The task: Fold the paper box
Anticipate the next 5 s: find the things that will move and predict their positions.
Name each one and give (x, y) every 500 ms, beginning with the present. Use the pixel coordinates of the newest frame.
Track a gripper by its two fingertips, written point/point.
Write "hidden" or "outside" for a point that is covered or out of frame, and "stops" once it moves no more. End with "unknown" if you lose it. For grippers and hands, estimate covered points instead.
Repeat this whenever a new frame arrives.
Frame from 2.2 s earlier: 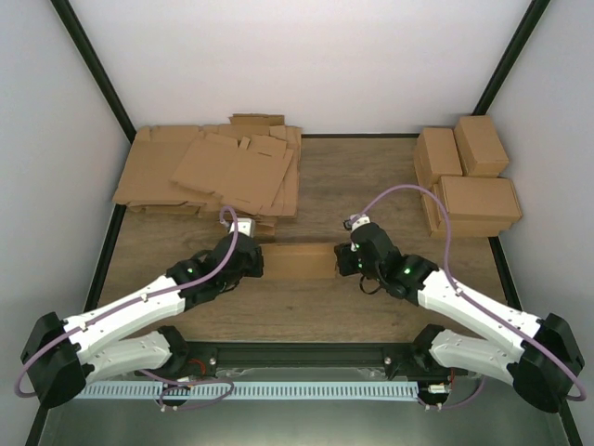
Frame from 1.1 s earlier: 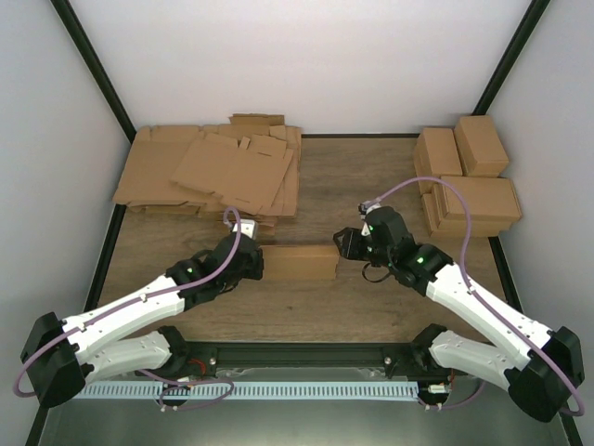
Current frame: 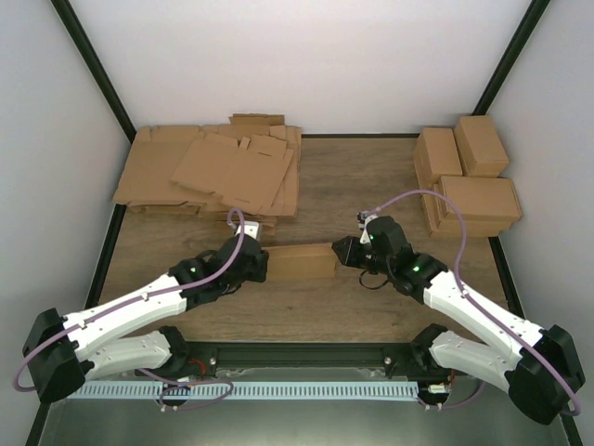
robot's left gripper: (258, 254)/(268, 256) (252, 255)/(274, 255) (248, 249)/(256, 244) (245, 253)/(255, 241) (251, 256)/(259, 244) (255, 250)/(258, 246) (251, 255)/(256, 247) (253, 252)/(260, 242) (254, 251)/(258, 246) stops
robot's right gripper: (333, 246)/(337, 247) (333, 246)/(337, 247) (332, 247)/(336, 247) (332, 247)/(335, 247) (331, 246)/(335, 246) (330, 245)/(334, 246) (330, 246)/(334, 246) (330, 246)/(334, 246) (329, 249)/(339, 250) (326, 228)/(331, 228) (318, 237)/(318, 237)

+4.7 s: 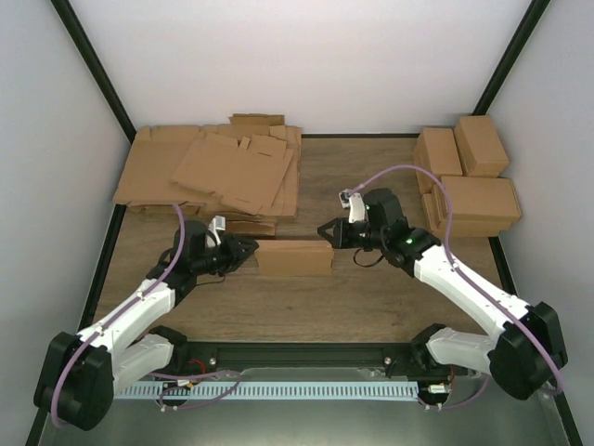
robot's left gripper: (254, 250)/(257, 245) (253, 250)/(257, 246) (252, 251)/(255, 247) (253, 250)/(257, 246) (254, 248)/(257, 244) (254, 249)/(258, 245) (253, 250)/(258, 246) (262, 222)/(263, 221) (277, 246)/(278, 246) (278, 245)/(279, 245) (282, 240)/(284, 239)
robot's right gripper: (319, 230)/(319, 230) (318, 242)/(318, 242) (313, 234)/(313, 234) (312, 239)/(312, 239) (303, 249)/(303, 249) (299, 231)/(299, 231) (309, 242)/(309, 242) (309, 243)/(309, 243) (310, 243)/(310, 243) (320, 243)/(320, 243) (321, 243)/(321, 243)

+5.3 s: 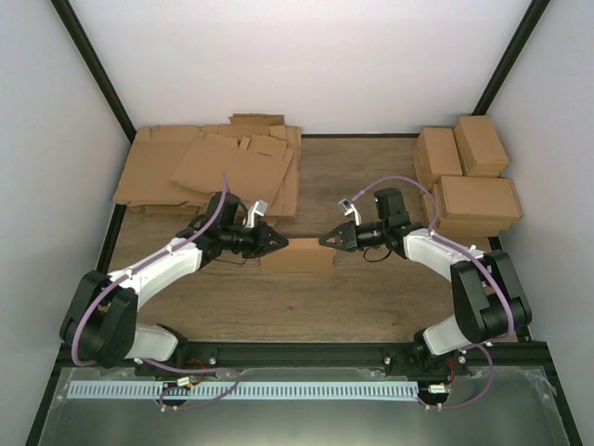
brown cardboard box: (296, 256) (292, 254) (291, 254) (291, 254) (291, 254) (291, 254) (291, 255) (297, 255) (299, 255) (285, 263) (289, 269)
robot's left gripper: (285, 244)/(287, 243) (261, 227)/(280, 220) (247, 210)/(274, 227) (268, 211)/(285, 241) (274, 226)/(286, 257) (272, 224)/(284, 255) (279, 242)/(287, 268) (289, 246)/(292, 257) (294, 245)/(297, 258) (287, 246)/(302, 281) (255, 250)/(286, 256)
robot's right gripper: (321, 242)/(321, 242) (332, 225)/(339, 225) (342, 245)/(351, 243) (350, 253)/(365, 241) (351, 253)/(370, 240) (352, 255)/(371, 242) (352, 255)/(371, 243) (352, 255)/(370, 243) (352, 251)/(372, 239) (348, 236)/(372, 223) (340, 257)/(360, 266)

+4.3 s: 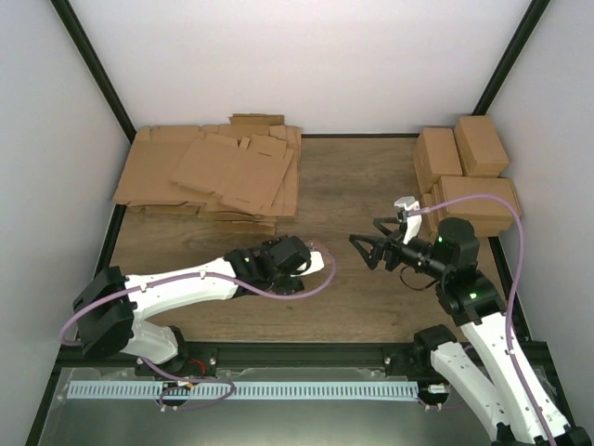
brown cardboard box: (283, 261) (288, 267) (292, 273) (295, 275) (298, 274) (301, 273) stops
robot's left gripper: (287, 244)/(297, 276) (271, 236)/(301, 258) (246, 279)/(267, 272) (253, 289)/(262, 283) (260, 289)/(265, 286) (267, 274)/(267, 274) (266, 262)/(268, 261) (256, 273)/(273, 266) (255, 291)/(273, 281) (262, 297)/(279, 286) (265, 293)/(280, 279)
robot's right gripper: (351, 236)/(375, 221) (342, 244)/(364, 247) (337, 263)/(357, 275) (330, 274)/(351, 280) (323, 272)/(345, 271) (321, 268)/(346, 263) (300, 290)/(318, 263) (301, 268)/(324, 243) (340, 267)/(354, 268) (339, 272)/(348, 274) (339, 274)/(343, 276)

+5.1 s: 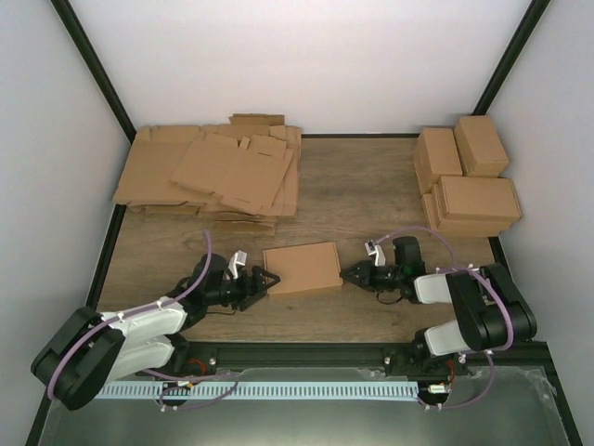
brown cardboard box: (303, 269) (304, 269) (305, 267) (306, 263) (306, 259) (305, 255) (301, 253) (298, 255) (299, 256) (303, 249) (310, 221)
robot's left gripper: (265, 293)/(280, 279) (268, 293)/(282, 278) (268, 291)/(283, 277) (270, 290)/(284, 276) (284, 271)/(291, 264) (284, 264)/(289, 259) (281, 263)/(286, 258) (277, 265)/(281, 259) (277, 265)/(281, 259) (280, 260)/(284, 254) (286, 236)/(289, 230)
robot's right gripper: (341, 274)/(345, 276) (342, 274)/(347, 277) (341, 273)/(343, 275) (344, 271)/(345, 272) (344, 270)/(345, 272) (318, 245)/(332, 240) (283, 294)/(294, 263) (279, 274)/(289, 252) (282, 265)/(287, 254) (281, 271)/(293, 245) (288, 255)/(319, 230)

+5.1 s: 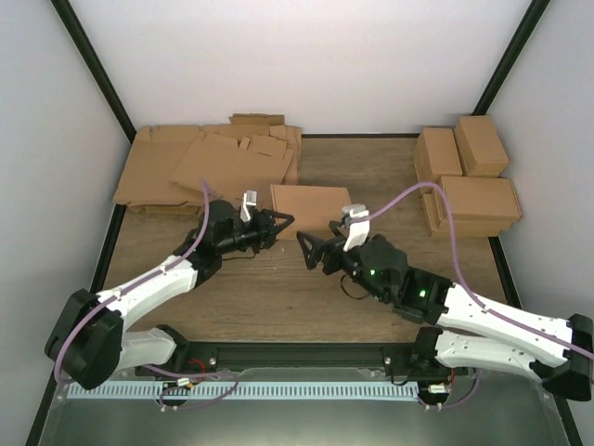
brown cardboard box: (312, 212) (326, 173) (335, 167) (345, 162) (361, 161) (410, 169) (461, 191) (486, 192) (485, 186) (486, 186) (491, 194)
robot's left gripper: (290, 225)/(293, 218) (302, 188)/(303, 181) (309, 176)/(308, 168) (319, 179)/(318, 170) (324, 185)/(323, 171) (307, 199)/(312, 172) (296, 216)/(306, 192) (290, 220)/(301, 198) (294, 225)/(307, 203) stops
robot's right gripper: (298, 233)/(330, 223) (312, 214)/(324, 228) (332, 186)/(336, 199) (322, 176)/(327, 188) (331, 175)/(333, 182) (380, 179)/(382, 186) (437, 196)/(438, 205) (464, 192)/(464, 201) (468, 179)/(468, 190) (475, 184)/(474, 195) (484, 187)/(482, 197)

